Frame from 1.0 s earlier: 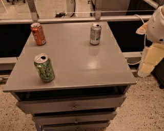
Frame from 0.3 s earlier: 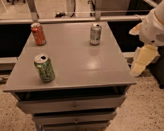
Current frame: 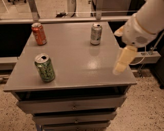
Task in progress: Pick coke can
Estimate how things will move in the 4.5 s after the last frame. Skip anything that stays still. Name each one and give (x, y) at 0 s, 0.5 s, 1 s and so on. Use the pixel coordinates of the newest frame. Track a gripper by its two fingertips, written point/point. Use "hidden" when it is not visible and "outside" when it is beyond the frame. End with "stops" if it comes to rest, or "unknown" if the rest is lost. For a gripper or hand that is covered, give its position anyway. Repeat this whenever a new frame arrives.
robot gripper: (116, 73)/(115, 34) (96, 70)/(97, 34) (85, 68)/(88, 35) (73, 60)/(79, 30) (62, 51)/(69, 25) (52, 45)/(61, 22) (44, 42)/(54, 21) (35, 40)/(46, 22) (31, 39)/(41, 25) (33, 37)/(39, 27)

